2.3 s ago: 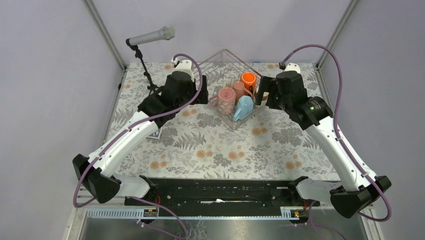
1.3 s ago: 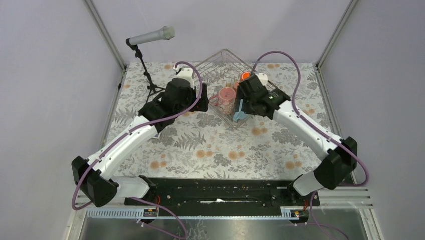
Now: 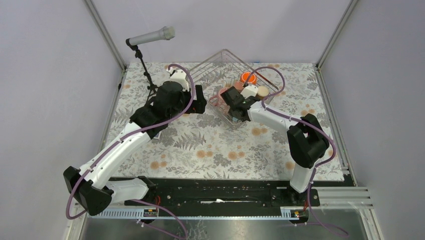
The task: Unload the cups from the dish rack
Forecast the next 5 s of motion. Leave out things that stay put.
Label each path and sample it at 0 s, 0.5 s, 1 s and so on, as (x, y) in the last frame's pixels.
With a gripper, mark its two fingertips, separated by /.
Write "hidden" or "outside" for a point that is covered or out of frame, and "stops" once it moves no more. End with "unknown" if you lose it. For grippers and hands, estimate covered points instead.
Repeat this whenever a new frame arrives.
light blue mug: (244, 107) (244, 107) (244, 106) (244, 105) (242, 102) (237, 93) (238, 91) (241, 92) stops
robot's left gripper: (186, 100)/(206, 101) (190, 102)/(209, 103) (197, 103)/(215, 102) (211, 113)/(222, 104) (221, 108)/(225, 95) (224, 107)/(224, 91) (225, 100)/(228, 86) (220, 103)/(234, 105) (221, 100)/(235, 110) (230, 101)/(244, 109) (228, 96)/(240, 100)
robot's right gripper: (235, 111)/(240, 114) (240, 111)/(243, 112) (242, 102)/(245, 103) (242, 97)/(245, 98) (238, 96)/(241, 97) (234, 88)/(235, 89) (236, 85)/(237, 86) (238, 85)/(239, 86) stops

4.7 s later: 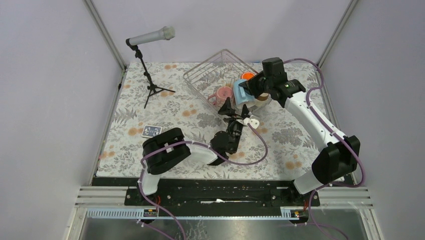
light blue mug: (243, 93) (243, 93) (243, 95) (243, 96) (241, 97) (240, 96) (235, 92) (222, 90) (203, 98) (183, 120) (182, 119)
robot's left gripper: (229, 97)/(244, 104) (233, 98)/(239, 100) (234, 98)/(234, 98) (234, 99)/(234, 99) (233, 98)/(233, 98) (231, 97)/(231, 97) (231, 85)/(231, 85) (221, 85)/(221, 85) (185, 94)/(185, 94) (173, 119)/(173, 119) (171, 116)/(171, 116)
robot's right gripper: (240, 84)/(241, 86) (241, 84)/(242, 85) (241, 82)/(242, 84) (240, 82)/(241, 84) (239, 82)/(241, 87) (237, 79)/(243, 90) (243, 68)/(255, 83) (249, 64)/(264, 77) (248, 70)/(264, 81) (244, 84)/(260, 93) (243, 89)/(259, 98)

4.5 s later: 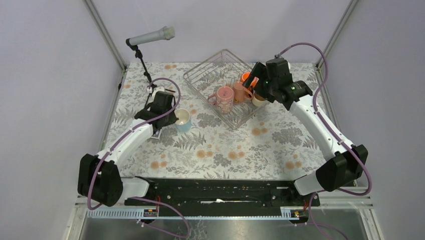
cream cup with brown band: (260, 97) (260, 97) (260, 97) (260, 97) (260, 97) (260, 97) (260, 97) (260, 97) (260, 97) (262, 91) (259, 79)
robot's left gripper: (172, 119)/(172, 119) (171, 116)/(171, 116) (168, 116)/(177, 112) (161, 111)/(178, 104) (174, 104)/(193, 101) (180, 104)/(199, 103) (182, 103)/(200, 102) (182, 103)/(200, 102) (183, 104)/(201, 102) (191, 102)/(207, 98) (208, 97)/(215, 84)
robot's right gripper: (244, 84)/(260, 94) (243, 89)/(259, 98) (242, 90)/(259, 99) (242, 90)/(259, 98) (238, 90)/(257, 94) (253, 84)/(269, 89) (255, 85)/(271, 90) (255, 87)/(270, 93) (255, 90)/(268, 94) (258, 87)/(271, 91) (258, 69)/(272, 75)

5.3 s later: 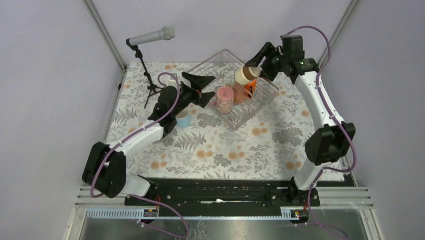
cream cup with brown band: (247, 75) (240, 78) (232, 81) (229, 86) (221, 96) (200, 116) (179, 137) (172, 143) stops
robot's left gripper: (214, 92)/(214, 77) (220, 87)/(217, 75) (222, 83)/(221, 78) (223, 82)/(223, 82) (220, 91)/(220, 91) (191, 129)/(191, 129) (178, 142)/(178, 142) (178, 143)/(179, 143) (172, 139)/(183, 140) (172, 122)/(191, 122) (188, 112)/(206, 112)
robot's right gripper: (246, 65)/(256, 74) (232, 70)/(238, 81) (229, 72)/(234, 82) (229, 74)/(233, 85) (236, 73)/(246, 84) (246, 77)/(261, 85) (248, 80)/(264, 88) (248, 82)/(264, 89) (248, 82)/(264, 89) (242, 82)/(260, 87) (236, 80)/(254, 83)

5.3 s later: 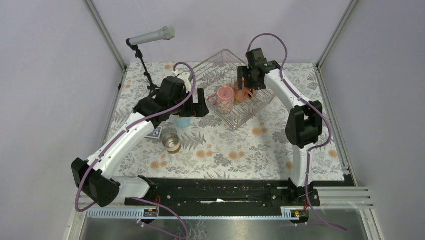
salmon mug with yellow flower: (240, 91) (240, 91) (240, 91) (239, 90) (238, 89) (236, 88) (236, 88) (236, 82) (237, 72) (235, 65) (231, 62)
robot's left gripper: (190, 111)/(208, 111) (191, 111)/(209, 112) (191, 112)/(209, 113) (191, 113)/(209, 114) (191, 114)/(210, 115) (192, 114)/(210, 114) (193, 114)/(211, 114) (200, 108)/(215, 103) (203, 102)/(216, 94) (208, 90)/(216, 80) (215, 87)/(219, 75)
robot's right gripper: (240, 89)/(255, 89) (243, 90)/(254, 87) (242, 91)/(250, 89) (241, 96)/(246, 94) (239, 100)/(246, 97) (240, 96)/(244, 94) (240, 95)/(242, 94) (242, 88)/(244, 87) (244, 81)/(247, 80) (244, 70)/(247, 69) (237, 68)/(240, 68)

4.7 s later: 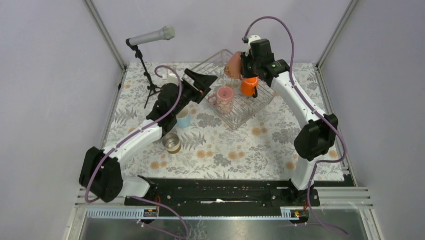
salmon mug with yellow flower: (234, 65) (230, 60) (226, 62) (222, 64) (223, 68) (222, 74) (214, 91) (202, 130) (201, 132) (198, 134) (198, 134)
robot's left gripper: (210, 88)/(216, 77) (215, 82)/(216, 71) (217, 70)/(213, 62) (216, 63)/(212, 60) (216, 63)/(215, 62) (220, 69)/(220, 68) (213, 84)/(214, 83) (209, 125)/(211, 125) (210, 129)/(211, 129) (206, 134)/(207, 134) (203, 131)/(211, 134)
robot's right gripper: (242, 72)/(244, 71) (236, 68)/(239, 67) (232, 71)/(235, 70) (227, 72)/(230, 72) (226, 75)/(231, 75) (233, 69)/(251, 69) (243, 68)/(263, 71) stops

